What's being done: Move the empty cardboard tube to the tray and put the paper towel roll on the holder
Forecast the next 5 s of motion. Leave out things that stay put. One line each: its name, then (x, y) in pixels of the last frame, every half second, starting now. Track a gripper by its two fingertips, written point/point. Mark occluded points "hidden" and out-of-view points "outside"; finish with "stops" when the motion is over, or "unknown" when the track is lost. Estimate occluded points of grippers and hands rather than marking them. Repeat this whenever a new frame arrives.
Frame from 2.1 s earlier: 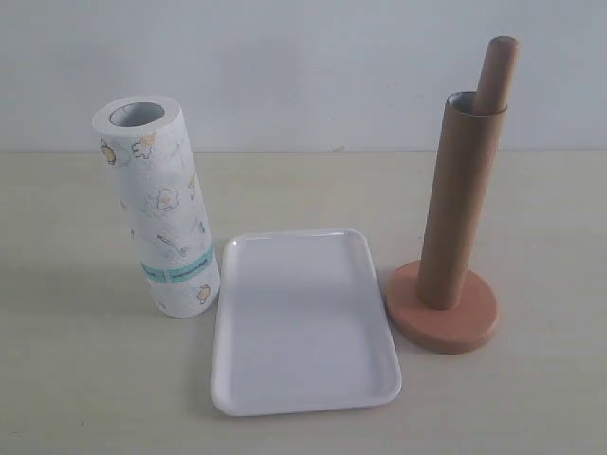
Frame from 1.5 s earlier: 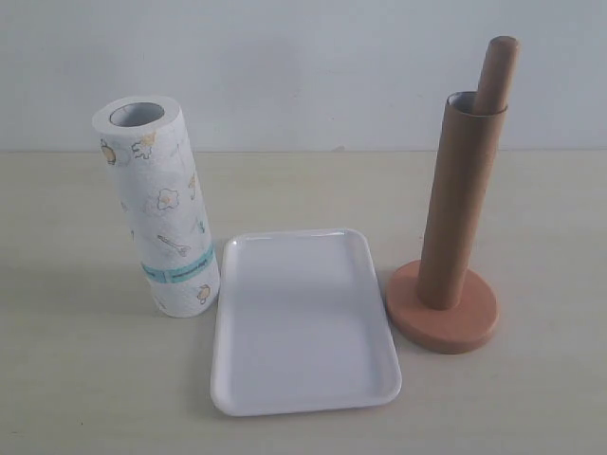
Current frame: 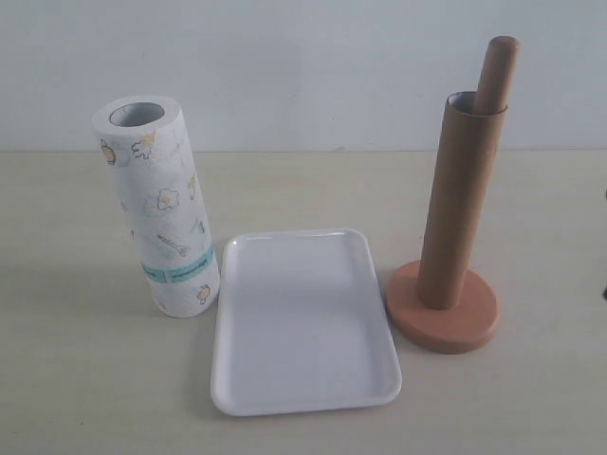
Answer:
brown cardboard tube: (459, 199) (459, 199) (459, 199) (459, 199) (459, 199) (459, 202) (459, 202) (458, 197) (487, 161) (492, 112) (491, 68)
robot's right gripper: outside (470, 210)/(533, 194) (457, 154)/(525, 144) (444, 161)/(512, 142) (425, 167)/(493, 134) (428, 148)/(498, 124) (428, 147)/(498, 124) (442, 138)/(485, 124) (467, 97)/(515, 84) (481, 29)/(531, 21) outside

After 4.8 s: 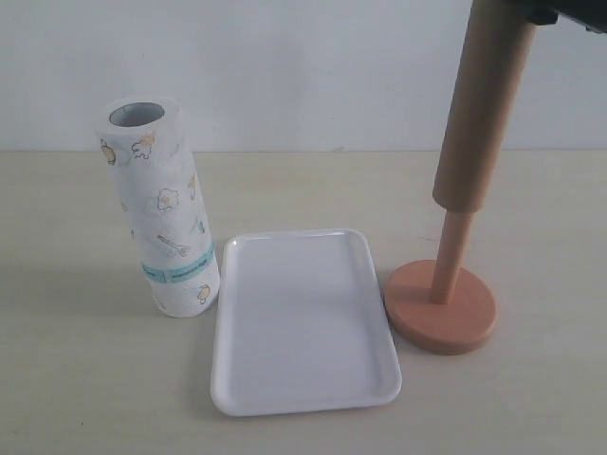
brown cardboard tube: (489, 81) (495, 41) (478, 30) (449, 33) (391, 90) (344, 216) (286, 284) (302, 254) (334, 199) (363, 210) (369, 237)
robot's right gripper: outside outside outside outside outside (299, 119)/(357, 106) (242, 168)/(296, 168) (266, 149)/(311, 155) (278, 138)/(318, 109) (303, 122)/(354, 100) (296, 143)/(347, 126)

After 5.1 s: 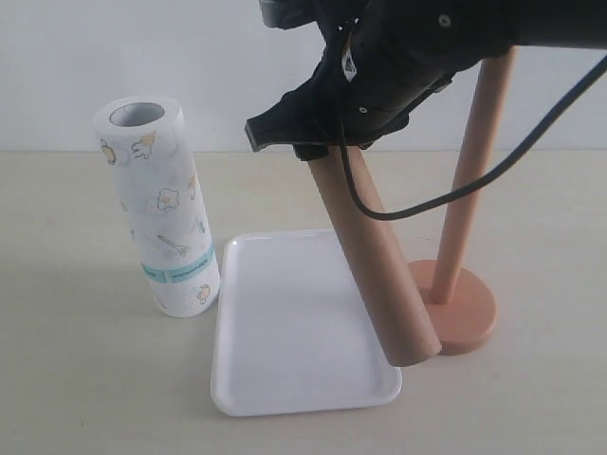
brown cardboard tube: (369, 240) (365, 245) (350, 252) (335, 279) (325, 297) (336, 303) (326, 307) (328, 306) (335, 304) stops
robot's right gripper: (297, 146)/(348, 128) (296, 149)/(347, 133) (307, 146)/(357, 145) (289, 204)/(334, 202) (281, 198)/(326, 199) (270, 200)/(338, 201) (276, 187)/(348, 185) (304, 168)/(327, 166) (303, 162)/(303, 162) (263, 93)/(264, 93) outside

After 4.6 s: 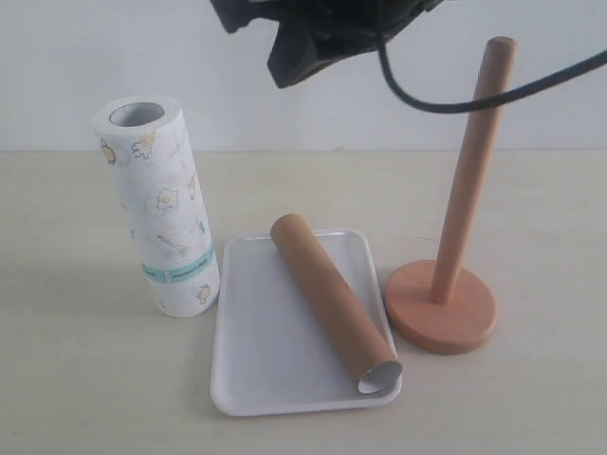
robot's right gripper: (274, 76)/(274, 76) outside outside outside outside outside outside outside outside outside outside

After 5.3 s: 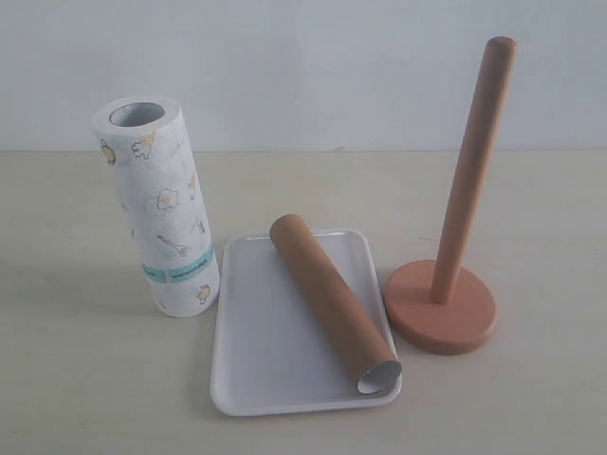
robot's left gripper: outside outside outside outside outside outside (98, 199)/(101, 201) (67, 177)/(144, 226) (94, 139)/(167, 174) (138, 141)/(200, 173) (159, 145)/(201, 162)

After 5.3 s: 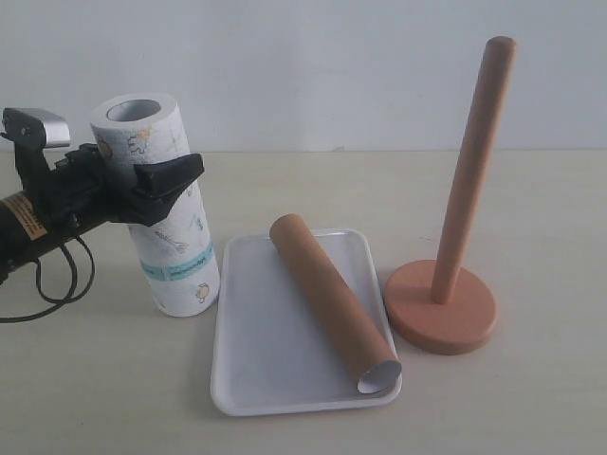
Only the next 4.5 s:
printed white paper towel roll: (159, 204) (151, 158) (138, 82) hidden hidden hidden (513, 14) (497, 36) (474, 63) (476, 76)
terracotta paper towel holder: (455, 234) (455, 234) (455, 234) (455, 234) (455, 234) (455, 234) (455, 234) (455, 234) (448, 230) (445, 223)
robot's left gripper: (159, 145)/(201, 161) (147, 85)/(193, 110) outside outside outside outside outside outside outside outside

